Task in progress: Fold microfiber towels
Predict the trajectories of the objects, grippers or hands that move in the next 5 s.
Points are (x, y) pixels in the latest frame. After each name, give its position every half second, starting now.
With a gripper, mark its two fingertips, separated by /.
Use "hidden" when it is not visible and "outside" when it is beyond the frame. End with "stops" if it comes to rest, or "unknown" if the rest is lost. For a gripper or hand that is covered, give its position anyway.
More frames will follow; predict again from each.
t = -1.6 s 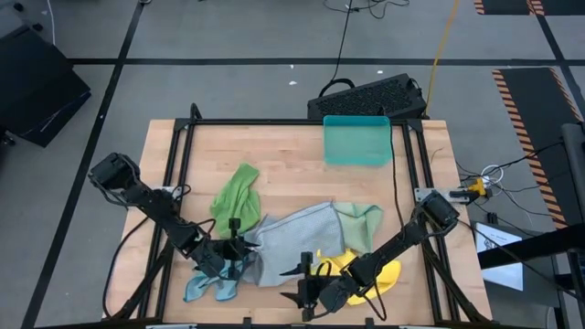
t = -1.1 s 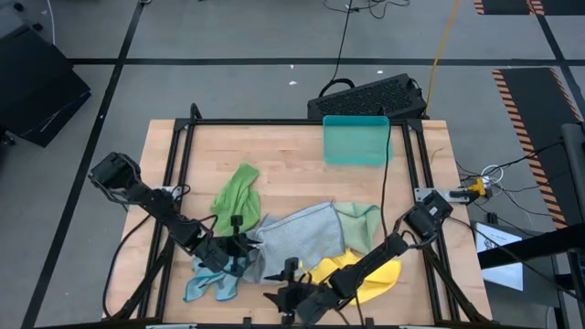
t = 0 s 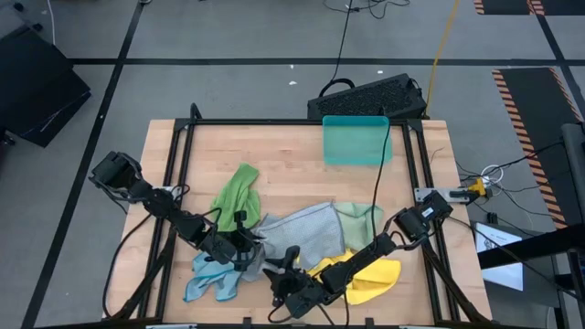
light blue-gray waffle towel: (294, 242) (297, 234) (300, 226) (294, 186) (277, 201) (287, 230) (290, 238) stops
robot's left gripper: (264, 240)/(264, 241) (264, 241)/(264, 241) (266, 214)/(266, 214) (260, 163)/(260, 163) (252, 208)/(252, 208) (258, 257)/(258, 258) (266, 270)/(265, 271) (270, 257)/(270, 258) (272, 217)/(272, 218) (275, 229)/(275, 229) (274, 234)/(274, 235)
robot's right gripper: (264, 267)/(266, 259) (265, 269)/(265, 269) (284, 229)/(284, 228) (297, 165)/(297, 165) (298, 193)/(298, 193) (306, 252)/(306, 251) (316, 262)/(316, 262) (313, 256)/(313, 255) (311, 222)/(311, 222) (313, 231)/(313, 230) (314, 237)/(314, 237)

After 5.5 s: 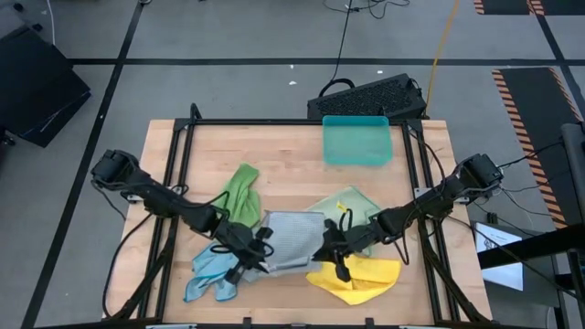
robot's left gripper: (266, 275)/(266, 276) (264, 291)/(264, 291) (274, 255)/(274, 256) (276, 220)/(276, 221) (279, 210)/(280, 216) (284, 211)/(285, 221) (277, 208)/(278, 217) (278, 203)/(279, 213) (285, 238)/(284, 249) (304, 256)/(301, 272) (314, 253)/(312, 268)
robot's right gripper: (313, 260)/(313, 260) (319, 279)/(319, 279) (317, 258)/(317, 258) (317, 231)/(317, 231) (318, 221)/(321, 216) (317, 228)/(320, 220) (308, 220)/(309, 219) (307, 216)/(307, 215) (312, 239)/(312, 234) (320, 239)/(320, 233) (327, 241)/(327, 235)

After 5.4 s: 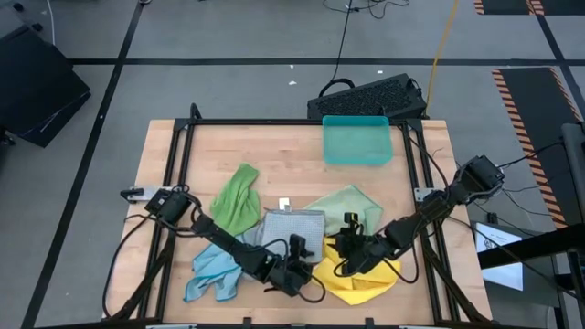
robot's right gripper: (327, 244)/(328, 238) (324, 230)/(324, 224) (329, 241)/(327, 236) (338, 241)/(336, 236) (350, 235)/(349, 229) (353, 233)/(352, 228) (354, 234)/(353, 229) (354, 231)/(353, 226) (350, 228)/(349, 222) (353, 234)/(352, 229) (353, 234)/(351, 229)

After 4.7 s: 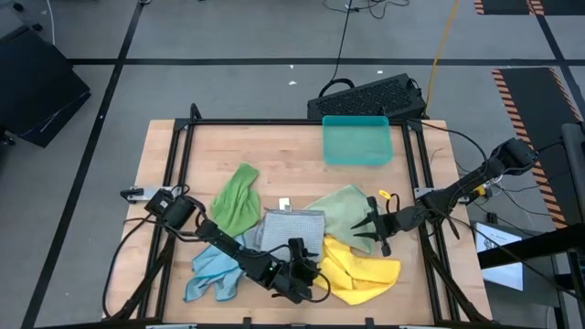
robot's right gripper: (353, 234)/(351, 229) (353, 234)/(352, 229) (349, 236)/(348, 231) (344, 242)/(342, 233) (344, 245)/(341, 234) (345, 245)/(342, 234) (343, 245)/(340, 234) (332, 254)/(328, 238) (317, 261)/(311, 244) (312, 249)/(312, 248) (312, 247)/(311, 246)

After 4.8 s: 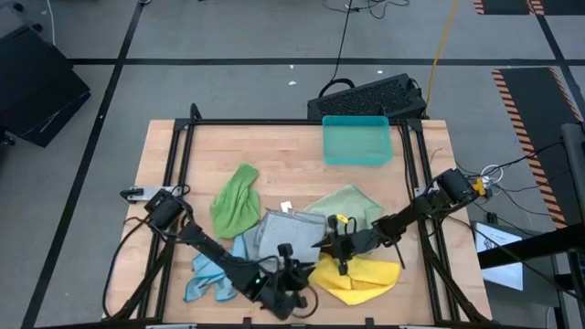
robot's left gripper: (314, 263)/(316, 267) (317, 257)/(321, 272) (316, 257)/(320, 272) (313, 255)/(318, 270) (314, 243)/(321, 258) (317, 254)/(318, 255) (314, 258)/(314, 259) (314, 263)/(314, 263) (312, 264)/(313, 265) (309, 266)/(309, 266) (303, 267)/(303, 267)
robot's right gripper: (312, 247)/(312, 247) (311, 245)/(311, 244) (311, 245)/(310, 244) (311, 246)/(311, 246) (312, 248)/(312, 247) (312, 250)/(312, 248) (326, 254)/(322, 242) (331, 250)/(326, 234) (329, 252)/(322, 234) (329, 255)/(322, 236) (320, 260)/(311, 242)

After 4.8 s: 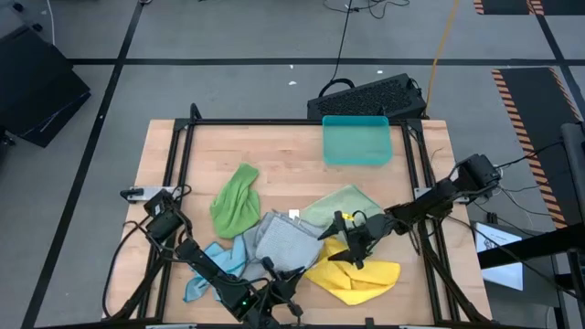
robot's left gripper: (305, 267)/(305, 268) (302, 266)/(302, 267) (301, 265)/(302, 266) (297, 268)/(297, 268) (295, 266)/(296, 267) (297, 268)/(297, 268) (291, 271)/(292, 272) (290, 270)/(290, 270) stops
robot's right gripper: (326, 259)/(317, 239) (319, 259)/(310, 242) (318, 246)/(310, 232) (318, 247)/(317, 246) (319, 256)/(317, 253) (331, 264)/(323, 255) (330, 250)/(324, 243) (330, 257)/(324, 251) (327, 261)/(320, 253) (331, 257)/(324, 248) (327, 263)/(320, 255)

